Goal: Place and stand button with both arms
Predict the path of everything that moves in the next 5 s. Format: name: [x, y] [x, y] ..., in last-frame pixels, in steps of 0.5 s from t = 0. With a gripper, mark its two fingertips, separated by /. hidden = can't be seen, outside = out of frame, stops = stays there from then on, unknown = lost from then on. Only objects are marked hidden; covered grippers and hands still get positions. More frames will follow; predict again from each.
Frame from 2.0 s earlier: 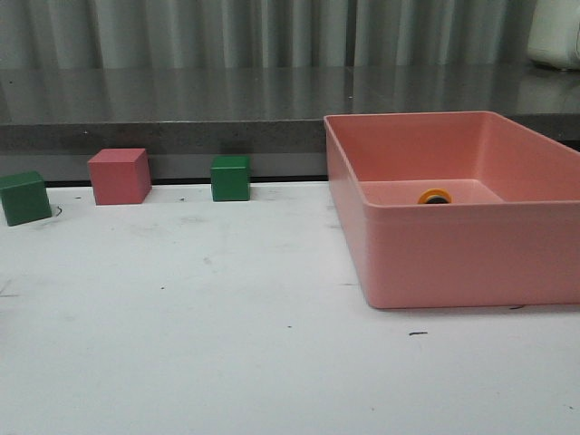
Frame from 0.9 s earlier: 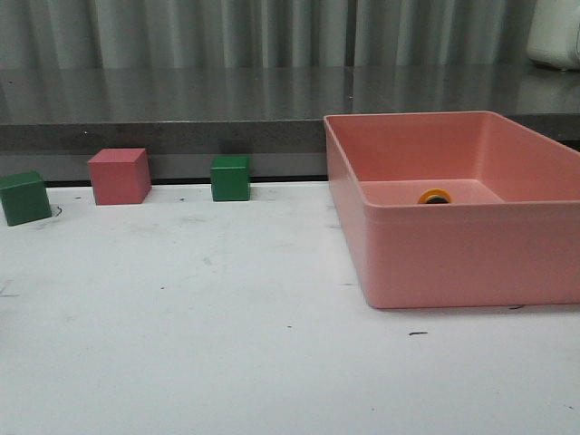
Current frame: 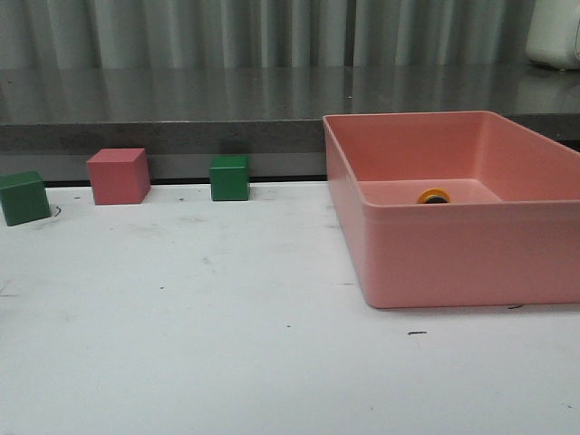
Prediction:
yellow-capped push button: [442, 220] [442, 220] [442, 220] [442, 220] [442, 220] [442, 220] [449, 200] [436, 91] [289, 116] [167, 235] [178, 267]
robot's right gripper: outside outside outside [424, 135]/[474, 147] [412, 183]/[465, 192] [413, 229]/[464, 236] [423, 223]/[458, 228] [416, 90]/[454, 96] [249, 127]/[291, 131] [134, 250]/[180, 249] [151, 281]/[195, 282]

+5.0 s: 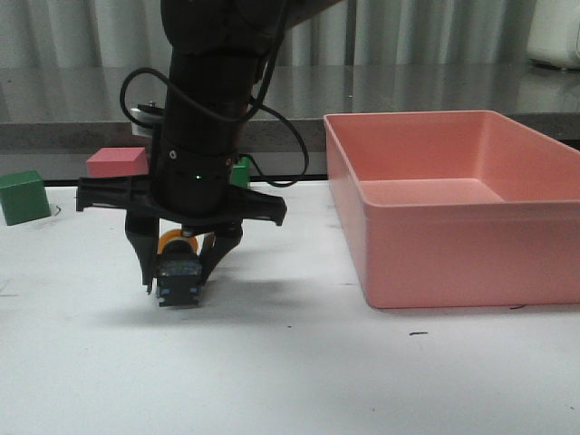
robot's left gripper: outside outside outside outside outside outside outside outside outside [90, 194]/[169, 174] [140, 273]/[215, 254]
robot's right gripper: [152, 283]/[195, 285] [147, 291]/[204, 292] [161, 166]/[164, 166] [346, 61]/[346, 61] outside outside outside outside stops

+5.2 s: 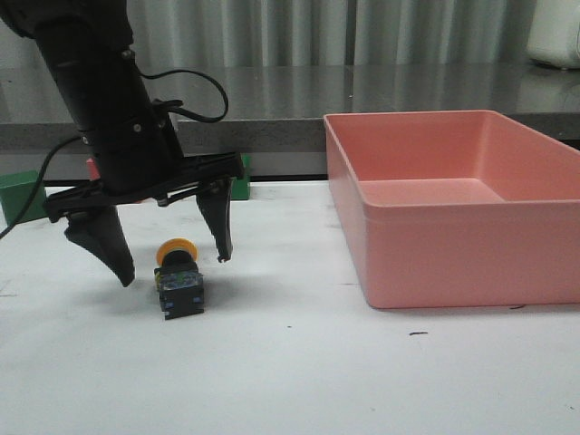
yellow-capped push button: [179, 279] [179, 277] [175, 240] [165, 193] [154, 173] [149, 228] [146, 249] [140, 258] stops
robot's left gripper: [146, 286]/[219, 268] [164, 288]/[202, 280] [160, 269]/[196, 263] [134, 189]/[167, 187] [147, 169]/[176, 174] [148, 253]/[176, 259] [144, 262]/[174, 269] [132, 257]/[179, 269] [111, 119]/[163, 127] outside/[12, 24] outside

